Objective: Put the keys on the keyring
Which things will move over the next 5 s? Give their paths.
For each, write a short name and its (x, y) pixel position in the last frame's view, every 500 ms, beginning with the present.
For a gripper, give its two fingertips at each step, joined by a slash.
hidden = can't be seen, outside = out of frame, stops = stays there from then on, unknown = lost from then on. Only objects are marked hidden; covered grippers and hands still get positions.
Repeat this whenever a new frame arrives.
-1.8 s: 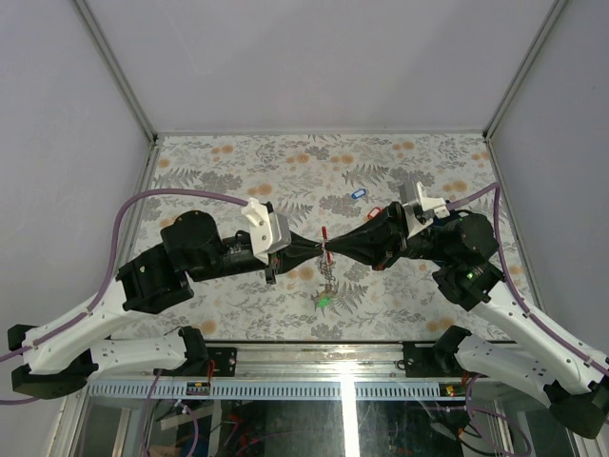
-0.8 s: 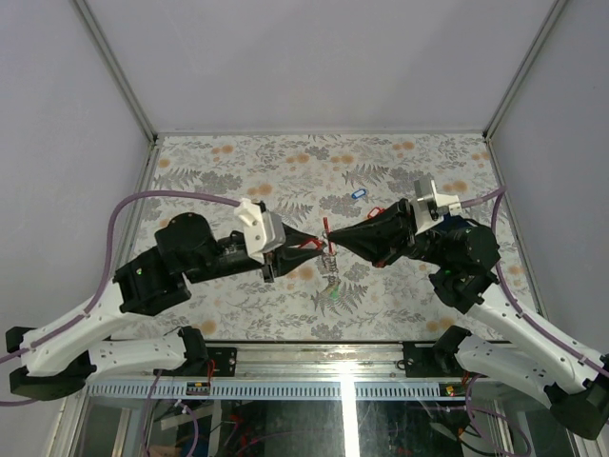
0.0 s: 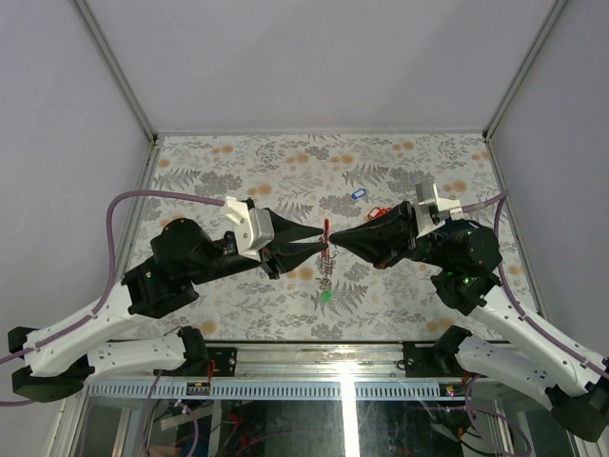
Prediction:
red-handled keyring with green tag: (326, 261) (337, 263) (330, 266) (321, 266) (309, 287) (298, 304) (296, 307) (303, 302) (304, 307) (304, 309) (307, 303)
key with red tag: (324, 248) (322, 254) (323, 253) (312, 257) (304, 275) (299, 290) (307, 295) hidden hidden (304, 296) hidden
robot's left gripper: (326, 233)/(329, 242) (331, 238)/(332, 242) (334, 240)/(334, 241) (326, 245)/(326, 246) (320, 269)/(320, 269) (300, 279)/(300, 279) (301, 281)/(301, 282) stops
robot's right gripper: (332, 235)/(332, 235) (333, 238)/(333, 238) (336, 242)/(336, 236) (340, 253)/(341, 237) (334, 265)/(335, 249) (335, 281)/(336, 267) (318, 285)/(318, 273) (312, 283)/(311, 273) (307, 285)/(306, 278) stops

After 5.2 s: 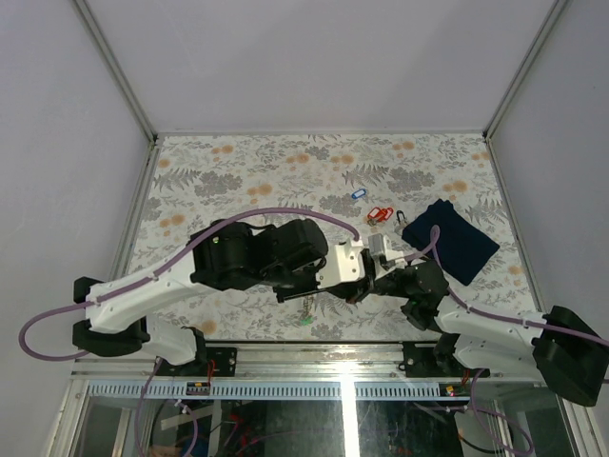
red-handled keyring with green tag: (308, 300) (315, 287) (318, 284) (320, 284) (320, 283) (321, 282) (322, 284) (322, 284) (323, 282) (325, 284) (327, 285)
key with red tag: hidden (308, 271) (312, 272) (313, 274) (312, 275) (312, 275) (315, 275) (318, 273) (318, 274) (319, 276) (319, 279)
robot's left gripper: (304, 276)/(306, 287) (299, 259)/(303, 272) (311, 253)/(317, 268) (315, 264)/(317, 270) (317, 268)/(317, 268) (314, 268)/(314, 269) (317, 270)/(317, 270) (314, 265)/(316, 270) (319, 261)/(322, 270) (323, 266)/(325, 273) (326, 271)/(327, 272)
robot's right gripper: (308, 280)/(308, 280) (316, 268)/(316, 268) (316, 265)/(316, 265) (320, 265)/(320, 265) (320, 265)/(320, 265) (321, 264)/(321, 264) (324, 263)/(324, 263) (326, 261)/(326, 261) (326, 262)/(326, 262) (326, 265)/(326, 265) (324, 268)/(324, 268)

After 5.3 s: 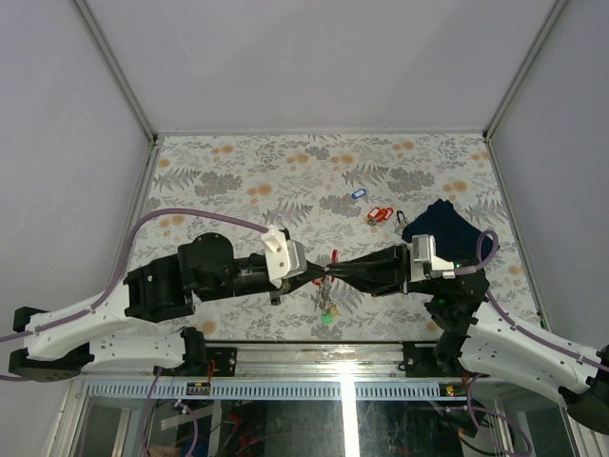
red-handled keyring with green tag: (328, 286) (315, 294) (304, 300) (297, 308) (295, 306) (304, 289) (309, 276) (308, 273) (310, 271) (312, 270) (314, 268)
key with red tag: (320, 281) (318, 286) (306, 293) (288, 298) (281, 297) (290, 286) (302, 272) (303, 270) hidden hidden hidden
robot's left gripper: (327, 271)/(327, 272) (315, 276)/(315, 276) (294, 285)/(294, 285) (285, 291)/(285, 291) (278, 294)/(278, 294) (292, 275)/(293, 275) (298, 258)/(298, 259) (299, 257)/(299, 257) (301, 255)/(301, 255) (303, 251)/(304, 251) (307, 248)/(308, 248)
robot's right gripper: (328, 270)/(328, 265) (342, 262)/(343, 257) (334, 264)/(336, 258) (334, 272)/(335, 263) (337, 274)/(338, 264) (341, 280)/(344, 264) (316, 291)/(325, 264) (304, 280)/(313, 258) (300, 271)/(306, 257) (303, 259)/(304, 256) (307, 255)/(309, 253)

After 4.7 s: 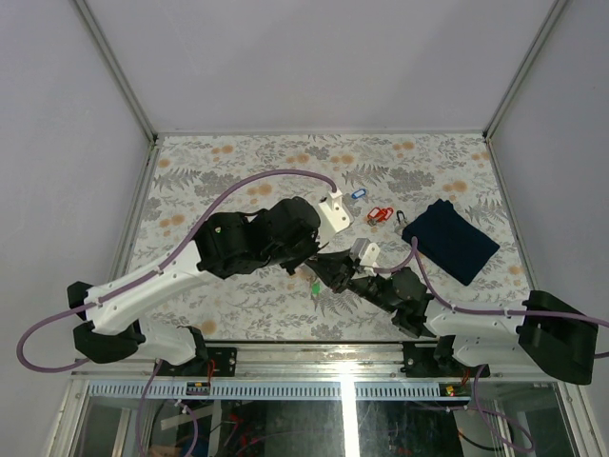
red-handled keyring with green tag: (313, 270) (315, 267) (318, 267) (310, 279) (307, 289) (308, 294) (308, 295) (308, 296) (307, 297) (305, 293) (305, 284)
key with red tag: hidden hidden (316, 259) (306, 269) (299, 280) (300, 285) (303, 286) (302, 287) (301, 288) (301, 284) (303, 275)
robot's left gripper: (305, 249)/(305, 249) (309, 247)/(309, 248) (310, 247)/(311, 247) (303, 258)/(303, 259) (300, 273)/(300, 274) (301, 277)/(301, 277) (301, 277)/(301, 278) (301, 279)/(301, 280) (301, 280)/(301, 280) (299, 275)/(300, 277) (297, 263)/(299, 270)
robot's right gripper: (304, 257)/(306, 254) (309, 253)/(311, 250) (313, 252)/(315, 250) (325, 272)/(330, 261) (337, 269)/(341, 257) (329, 276)/(328, 259) (312, 280)/(310, 268) (307, 279)/(306, 271) (305, 278)/(304, 271) (304, 274)/(304, 274) (305, 263)/(305, 263)

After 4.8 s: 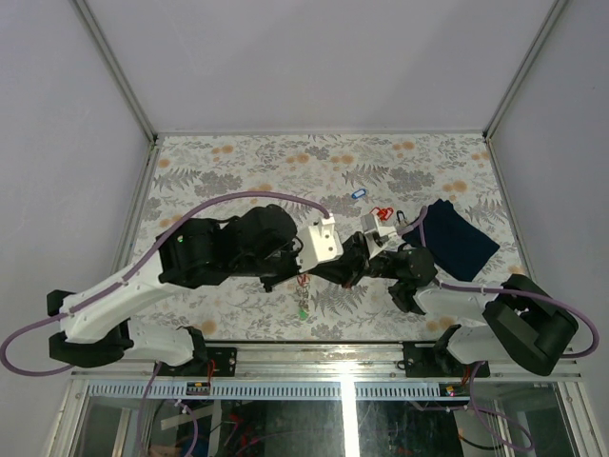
red-handled keyring with green tag: (304, 288) (310, 278) (320, 276) (325, 277) (326, 279) (326, 279) (325, 276) (325, 264) (326, 250) (327, 263) (317, 267)
key with red tag: (302, 279) (307, 269) (317, 267) (322, 268) (321, 272) (320, 274) (318, 273) (318, 258) (319, 238) (318, 248) (313, 256)
robot's left gripper: (297, 266)/(298, 271) (292, 246)/(296, 255) (313, 243)/(317, 257) (323, 255)/(325, 262) (328, 255)/(329, 263) (332, 259)/(332, 260) (330, 259)/(330, 259) (332, 243)/(332, 244) (326, 220)/(326, 220) (324, 228)/(324, 228) (323, 241)/(323, 242)
robot's right gripper: (304, 267)/(304, 267) (311, 252)/(311, 252) (325, 246)/(325, 246) (329, 251)/(329, 251) (329, 256)/(329, 256) (331, 258)/(331, 258) (352, 264)/(353, 251) (345, 249)/(352, 231) (339, 253)/(350, 232) (343, 255)/(350, 237) (339, 254)/(344, 232)

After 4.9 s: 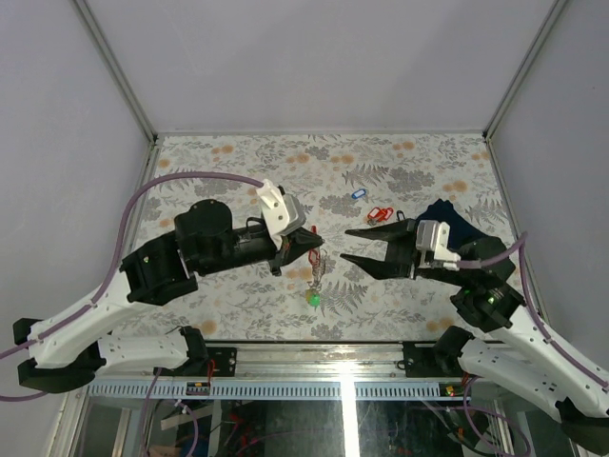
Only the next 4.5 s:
robot's right gripper: (340, 253)/(344, 231) (336, 241)/(338, 231) (325, 241)/(325, 237) (323, 245)/(322, 241) (321, 247)/(320, 245) (321, 246)/(320, 245) (320, 248)/(319, 246) (319, 251)/(318, 248) stops

